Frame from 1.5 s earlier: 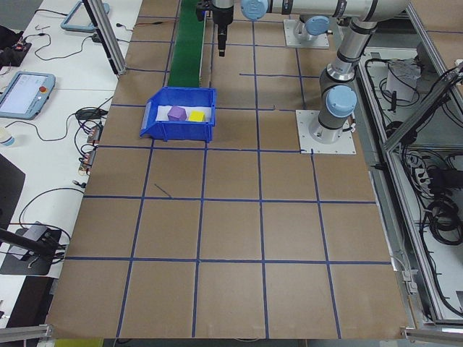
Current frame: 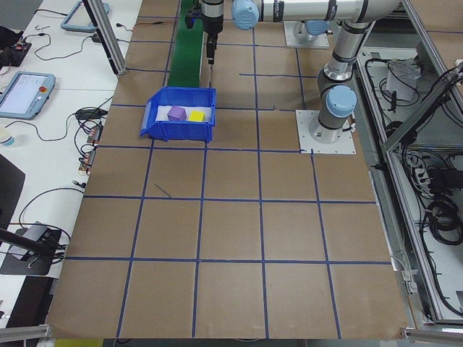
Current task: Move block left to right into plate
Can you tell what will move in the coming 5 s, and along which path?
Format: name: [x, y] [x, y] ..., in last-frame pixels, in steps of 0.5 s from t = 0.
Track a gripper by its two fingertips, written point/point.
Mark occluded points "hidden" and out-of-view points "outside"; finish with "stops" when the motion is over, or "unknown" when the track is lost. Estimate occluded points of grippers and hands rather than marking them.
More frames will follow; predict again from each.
purple block: [177, 114] [177, 114] [177, 114] [177, 114] [177, 114] [177, 114] [177, 114] [177, 114] [177, 114] [177, 100] [176, 80]
robot's left gripper: [203, 66]/[206, 53] [190, 83]/[195, 68] [178, 103]/[183, 88] [171, 110]/[175, 96] [173, 112]/[177, 98] [173, 114]/[179, 101] [173, 114]/[179, 101] [174, 117]/[181, 104] [178, 116]/[181, 109] [172, 107]/[176, 100] [172, 79]/[176, 72]

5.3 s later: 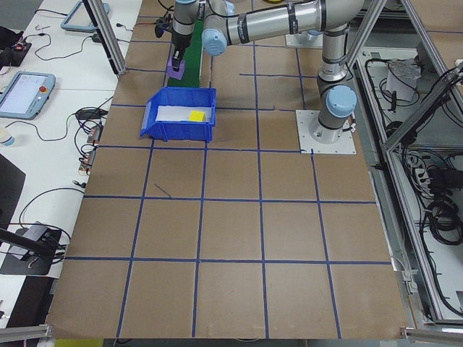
robot's left gripper: [176, 70]/[179, 63] [178, 75]/[181, 67] [179, 77]/[183, 64] [177, 72]/[181, 59] [175, 83]/[180, 69] [182, 99]/[188, 86] [188, 106]/[195, 94] [185, 111]/[192, 99] [186, 116]/[193, 104] [190, 119]/[197, 108] [191, 120]/[198, 109]

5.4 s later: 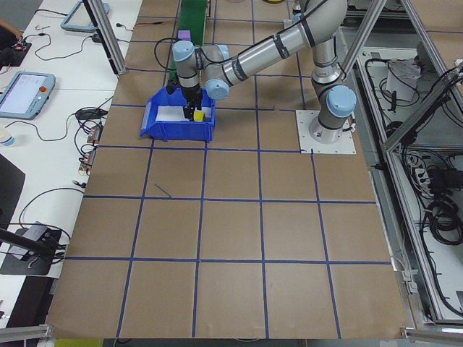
purple block: [184, 38] hidden hidden hidden [187, 25] hidden hidden hidden hidden hidden hidden
yellow block: [197, 118] [195, 112] [192, 107] [193, 86] [194, 62] [191, 63] [187, 69] [185, 69] [184, 68] [183, 66] [184, 61]
robot's left gripper: [192, 121]/[199, 110] [194, 121]/[198, 114] [190, 112]/[194, 105] [190, 78]/[195, 71] [194, 56]/[197, 48] [191, 66]/[193, 57] [187, 71]/[189, 62] [182, 73]/[186, 60] [178, 71]/[182, 57] [187, 60]/[190, 46] [203, 53]/[206, 39]
robot's right gripper: outside outside outside outside outside outside [188, 0]/outside [188, 1]/outside [188, 4]/[189, 1] [189, 7]/[190, 4] [190, 8]/[191, 6]

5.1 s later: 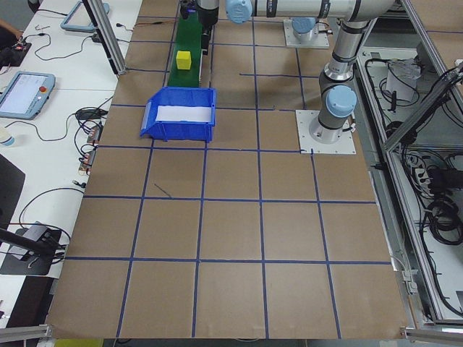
yellow block: [184, 60] [184, 55] [185, 51] [185, 47] [186, 43] [186, 39] [187, 35] [188, 31] [188, 27] [189, 23] [189, 20]
robot's left gripper: [205, 54]/[208, 40] [214, 54]/[217, 40] [225, 56]/[227, 43] stops
robot's right gripper: [191, 7]/[192, 5] outside outside outside outside outside outside outside [190, 5]/[192, 2] [189, 15]/[191, 12] [189, 18]/[192, 14]

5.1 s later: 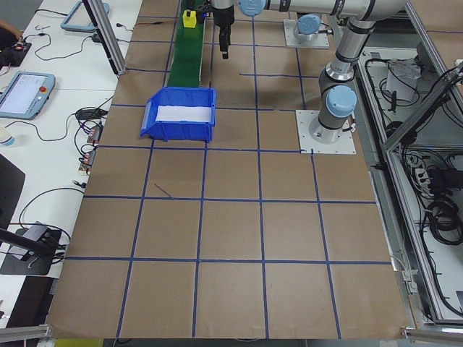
yellow block: [190, 19] [191, 12] [192, 4] hidden hidden hidden hidden hidden hidden hidden hidden
robot's right gripper: [189, 18]/[192, 14] [190, 20]/[192, 16] [193, 14]/[194, 11] outside outside outside outside outside outside outside outside

